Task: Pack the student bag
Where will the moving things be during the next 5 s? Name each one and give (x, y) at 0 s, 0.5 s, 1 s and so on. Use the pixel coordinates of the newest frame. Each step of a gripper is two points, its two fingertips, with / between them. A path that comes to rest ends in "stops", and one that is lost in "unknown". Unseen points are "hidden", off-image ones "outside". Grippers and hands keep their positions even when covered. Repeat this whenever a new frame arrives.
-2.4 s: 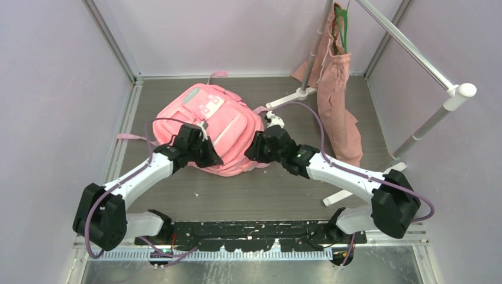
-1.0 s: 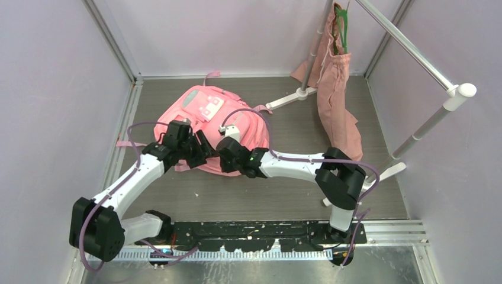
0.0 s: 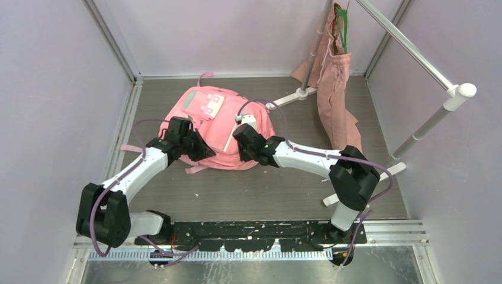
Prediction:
pink backpack: (219, 129) (222, 128) (222, 128) (222, 128) (222, 128) (223, 128) (222, 132) (221, 135) (222, 134) (226, 136) (230, 138)
robot's left gripper: (214, 154)/(214, 153) (211, 157)/(224, 148) (228, 159)/(234, 153) (227, 153)/(234, 146) (232, 149)/(233, 148) (234, 150)/(235, 150) (219, 151)/(220, 150) (209, 154)/(209, 153) (202, 149)/(203, 149) (198, 141)/(209, 135) (219, 162)/(231, 154)
robot's right gripper: (243, 152)/(244, 152) (249, 148)/(250, 148) (248, 149)/(249, 149) (248, 149)/(248, 149) (248, 149)/(248, 149) (252, 149)/(252, 149) (256, 140)/(257, 140) (258, 132)/(258, 132) (254, 141)/(254, 141) (244, 159)/(244, 159) (246, 158)/(247, 157)

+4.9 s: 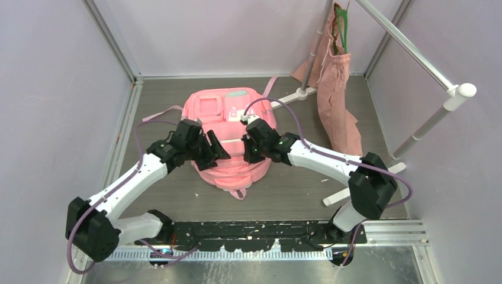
pink backpack: (230, 138) (230, 138) (230, 137) (230, 137) (230, 137) (230, 137) (230, 137) (230, 138) (228, 140) (224, 141) (223, 146)
robot's left gripper: (217, 163)/(229, 156) (223, 160)/(229, 154) (208, 149)/(208, 149) (202, 146)/(203, 146) (221, 144)/(232, 150) (238, 151)/(243, 164) (245, 149)/(246, 151) (244, 151)/(245, 151) (241, 151)/(241, 152) (238, 152)/(238, 153) (234, 159)/(234, 160)
robot's right gripper: (246, 158)/(247, 157) (248, 157)/(249, 157) (254, 154)/(255, 154) (259, 153)/(260, 153) (259, 153)/(260, 153) (259, 153)/(260, 153) (261, 153)/(261, 152) (264, 149)/(264, 149) (261, 141)/(262, 141) (256, 139)/(256, 139) (260, 123)/(270, 119)

